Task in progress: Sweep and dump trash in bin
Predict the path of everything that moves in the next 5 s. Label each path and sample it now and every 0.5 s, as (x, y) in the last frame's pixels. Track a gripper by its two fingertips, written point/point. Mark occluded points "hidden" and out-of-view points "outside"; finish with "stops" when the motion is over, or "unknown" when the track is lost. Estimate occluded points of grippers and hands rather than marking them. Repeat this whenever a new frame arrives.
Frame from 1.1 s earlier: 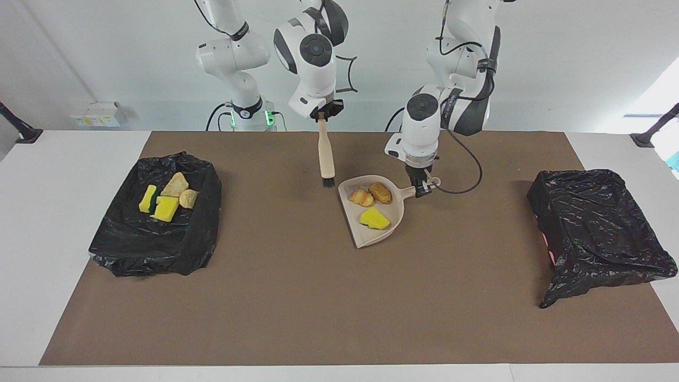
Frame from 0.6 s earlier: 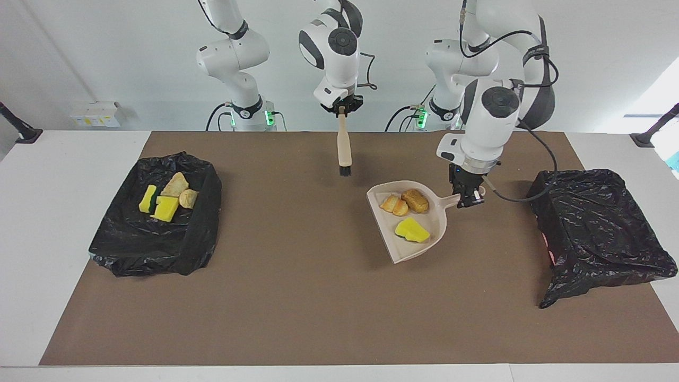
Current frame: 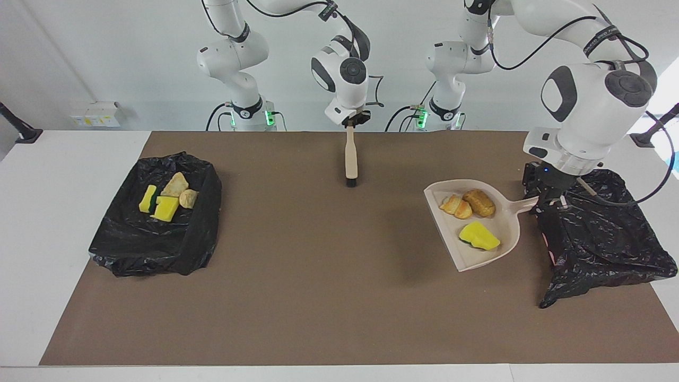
beige dustpan: (475, 222) (531, 210) (599, 208) (628, 210) (643, 210) (652, 197) (652, 191) (636, 192) (588, 200) (529, 208) (471, 219)
yellow sponge piece: (478, 236) (534, 224) (601, 222) (634, 223) (650, 224) (655, 217) (631, 219) (620, 232) (620, 236) stops
small striped croissant: (456, 207) (512, 195) (577, 194) (606, 199) (609, 204) (591, 213) stops
brown bread roll: (480, 203) (536, 194) (605, 194) (632, 193) (631, 196) (603, 209) (578, 228) stops
robot's left gripper: (529, 202)/(536, 212) (588, 198)/(594, 208) (658, 199)/(664, 208) outside outside outside outside outside (661, 151)/(670, 161) (575, 169)/(584, 177) (510, 174)/(521, 180)
robot's right gripper: (346, 127)/(353, 127) (343, 136)/(350, 136) (339, 139)/(350, 139) (321, 147)/(347, 148) (302, 151)/(331, 153) (277, 150)/(309, 152) (227, 152)/(262, 153) (183, 137)/(221, 139) (163, 134)/(200, 137) (159, 133)/(195, 137) (158, 133)/(194, 137)

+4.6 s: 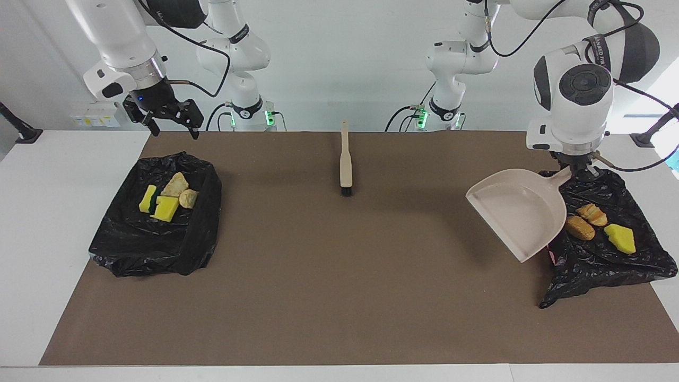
beige dustpan: (521, 209) (465, 221) (408, 232) (374, 246) (351, 257) stops
robot's left gripper: (567, 170)/(576, 177) (501, 175)/(511, 180) (426, 184)/(435, 188) (378, 198)/(388, 199) (346, 215)/(359, 215) (370, 217)/(402, 216) (443, 224)/(478, 226) (511, 225)/(547, 228) (525, 199)/(561, 202) (526, 161)/(564, 165) (526, 154)/(563, 158)

